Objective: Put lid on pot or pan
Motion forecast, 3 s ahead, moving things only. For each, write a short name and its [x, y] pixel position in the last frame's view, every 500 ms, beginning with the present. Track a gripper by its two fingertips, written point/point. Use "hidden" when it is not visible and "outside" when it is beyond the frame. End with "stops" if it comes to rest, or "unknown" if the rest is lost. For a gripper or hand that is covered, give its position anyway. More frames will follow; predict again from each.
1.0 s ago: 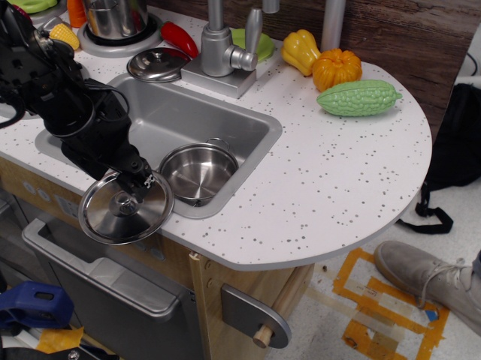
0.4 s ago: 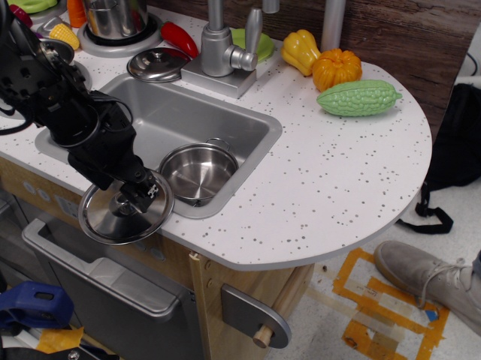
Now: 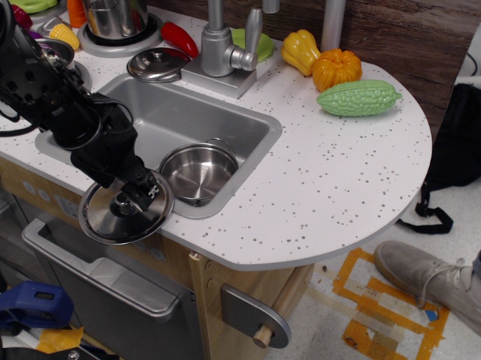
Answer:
round steel lid: [126, 206] [126, 206] [126, 206] [128, 199] [132, 185] [154, 151] [176, 148]
black robot gripper: [108, 189]/[144, 211] [108, 196]/[142, 218] [116, 213]/[141, 223] [126, 208]/[134, 211] [130, 193]/[138, 196] [151, 159]/[160, 162] [173, 156]/[181, 159]

